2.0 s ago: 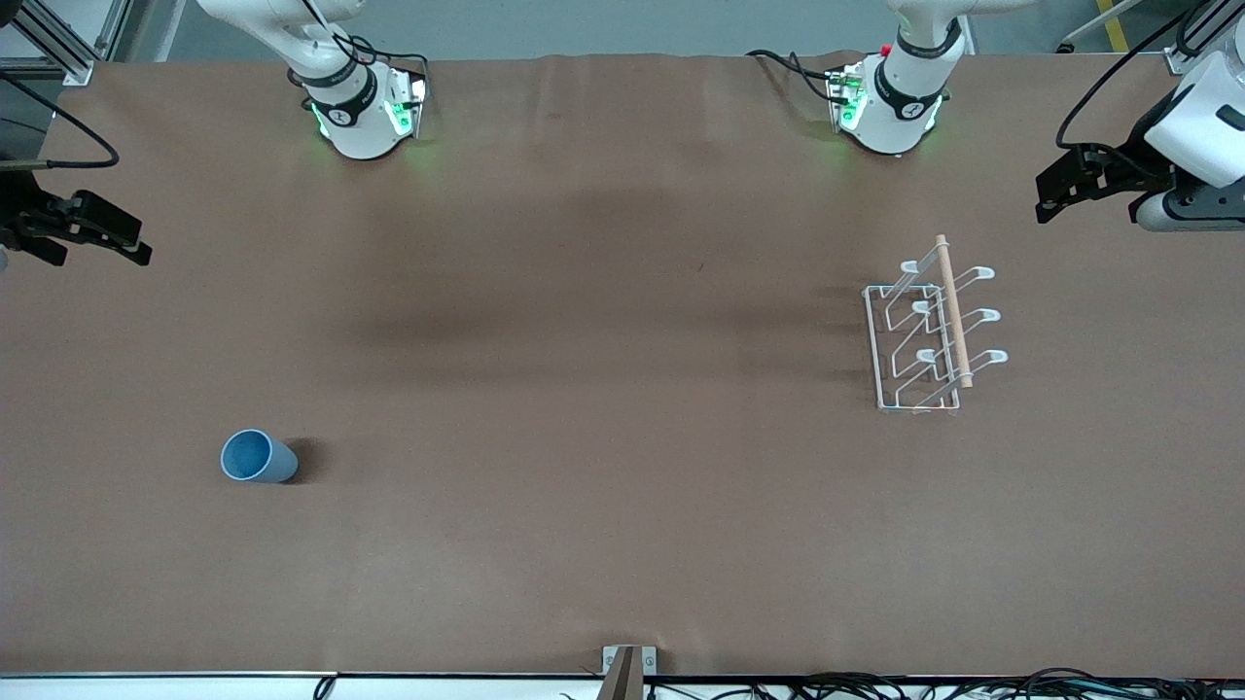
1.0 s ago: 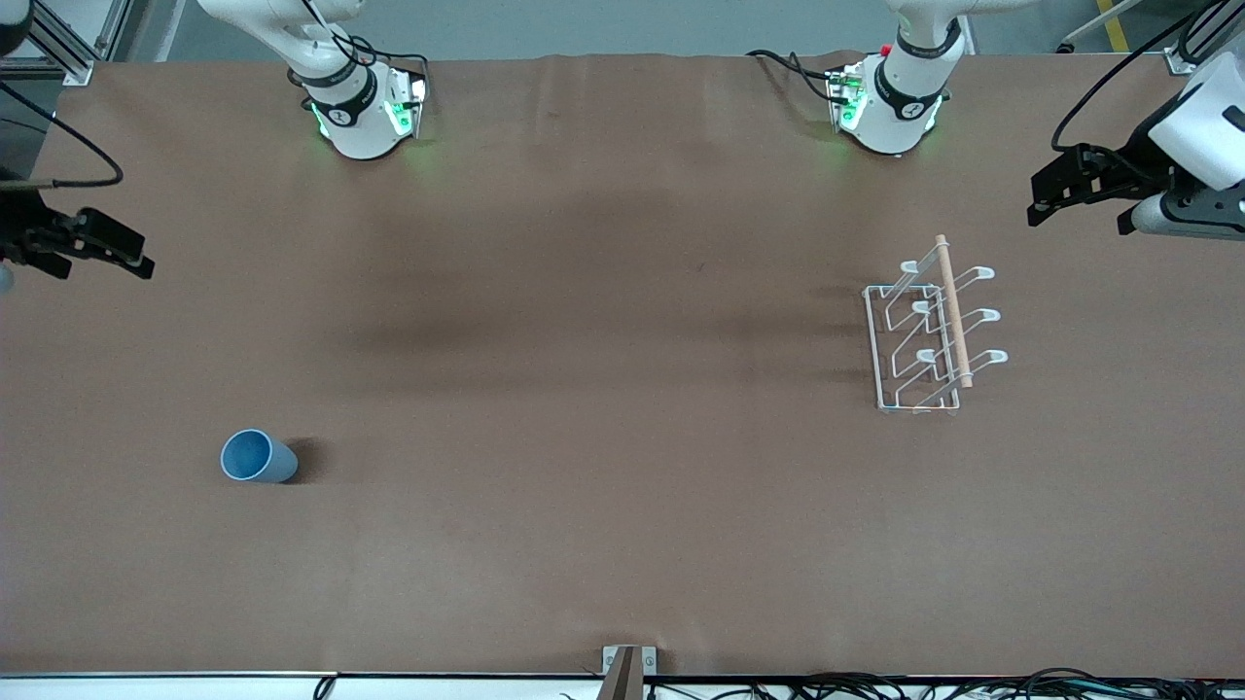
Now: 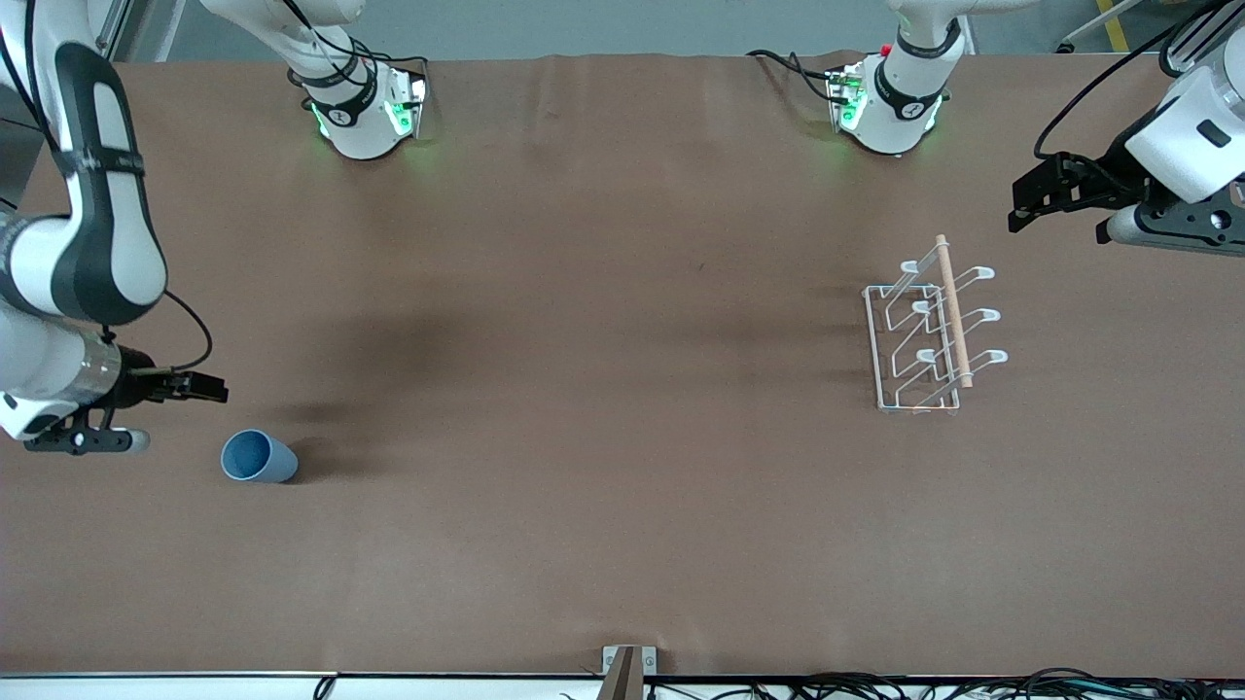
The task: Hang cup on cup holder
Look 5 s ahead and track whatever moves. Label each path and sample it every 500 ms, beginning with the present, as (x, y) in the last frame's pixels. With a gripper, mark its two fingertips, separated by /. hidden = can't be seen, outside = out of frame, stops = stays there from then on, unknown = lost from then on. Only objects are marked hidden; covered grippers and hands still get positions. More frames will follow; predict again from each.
blue cup: (259, 457) (259, 457) (259, 457) (261, 455) (265, 450) (303, 403) (390, 361) (458, 318) (490, 275) (501, 255) (505, 252)
robot's left gripper: (1014, 226)/(1095, 236) (1013, 226)/(1094, 236) (964, 238)/(1041, 253) (966, 239)/(1043, 254) (966, 239)/(1044, 254) (877, 246)/(946, 272) (715, 238)/(780, 282) (590, 213)/(646, 266) (527, 205)/(577, 261) (494, 217)/(539, 272) (488, 228)/(527, 278)
robot's right gripper: (163, 396)/(222, 396) (189, 431)/(241, 429) (198, 454)/(245, 452) (215, 459)/(237, 457) (231, 451)/(234, 451) (257, 407)/(260, 407) (372, 364)/(373, 364) (430, 322)/(431, 321) (466, 283)/(466, 282) (484, 261)/(485, 260) (488, 261)/(489, 260)

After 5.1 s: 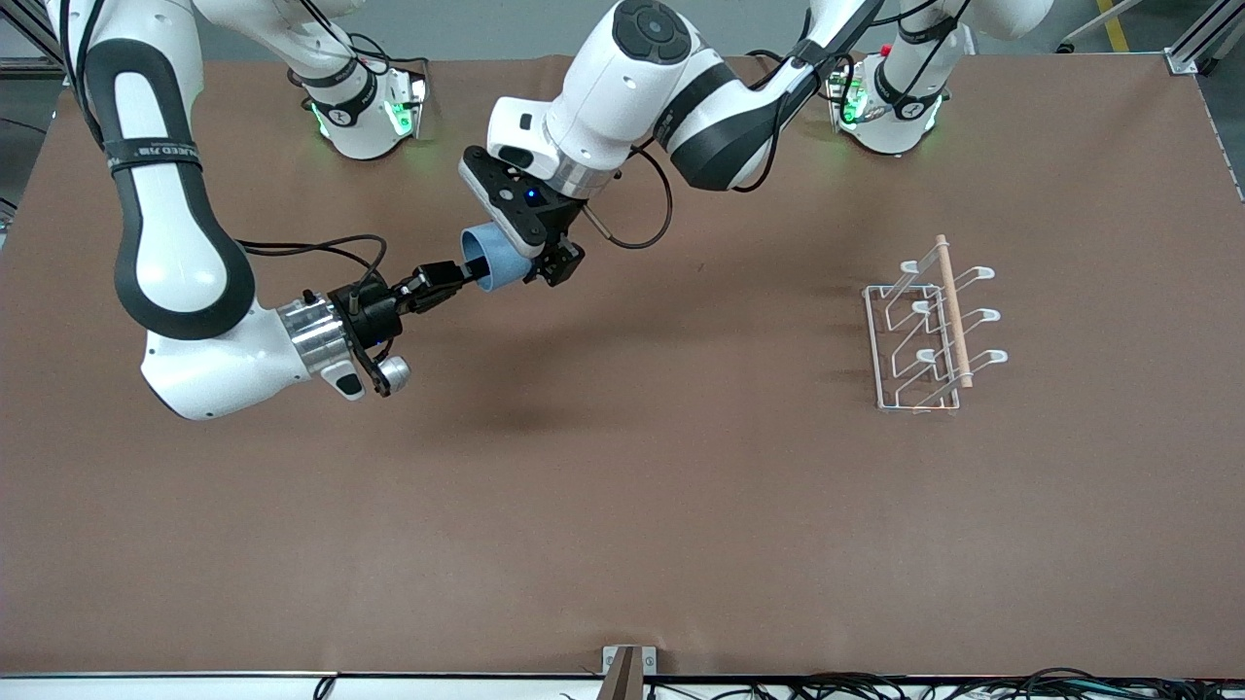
blue cup: (506, 251) (601, 258) (715, 270) (862, 291) (986, 311) (985, 323) (961, 335) (940, 345) (914, 362) stops
robot's left gripper: (492, 235)/(525, 279) (551, 239)/(581, 279) (712, 251)/(750, 284) (902, 285)/(943, 321) (975, 298)/(1001, 342) (992, 310)/(1009, 356) (969, 319)/(981, 364) (955, 327)/(965, 371) (943, 327)/(959, 376) (919, 317)/(962, 356) (955, 296)/(1039, 306)
robot's right gripper: (489, 262)/(489, 261) (478, 274)/(486, 260) (401, 345)/(432, 330) (272, 386)/(325, 368) (148, 389)/(216, 372) (67, 344)/(147, 334) (66, 288)/(146, 279) stops

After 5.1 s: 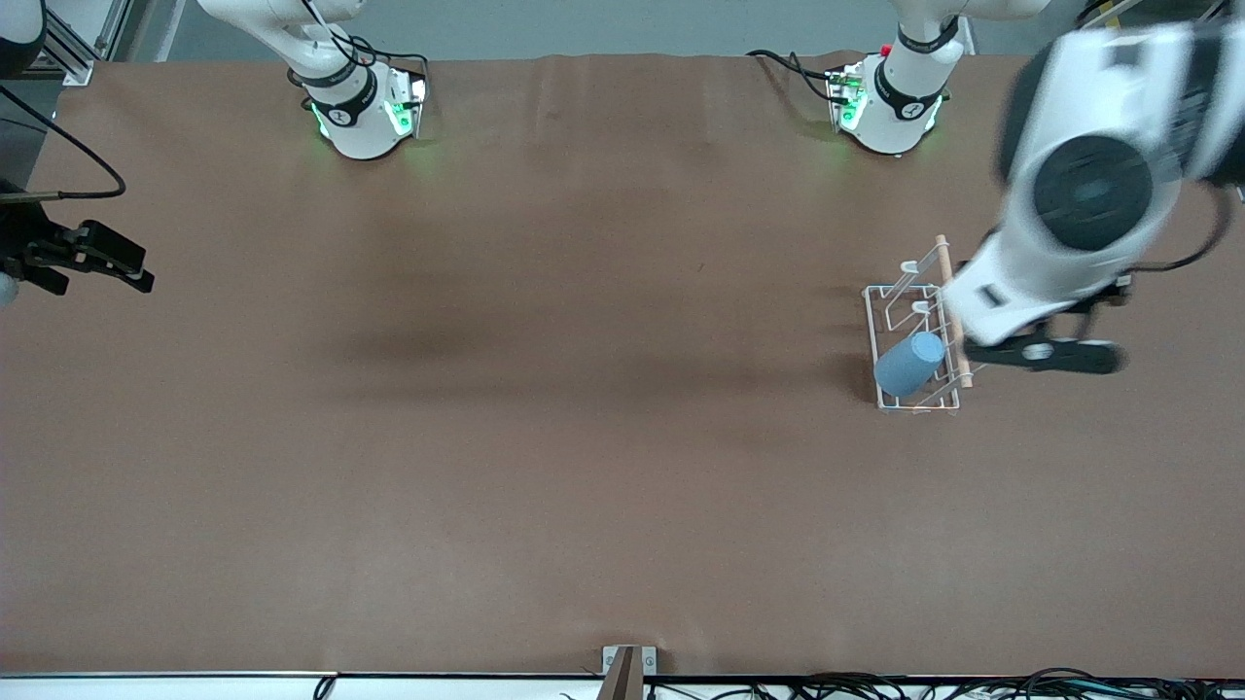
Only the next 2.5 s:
robot's left gripper: (980, 295)/(1069, 301) (1074, 254)/(1178, 250) (1130, 234)/(1220, 230) (1088, 199)/(1178, 200) (1053, 191)/(1138, 195) (1048, 194)/(1135, 199)

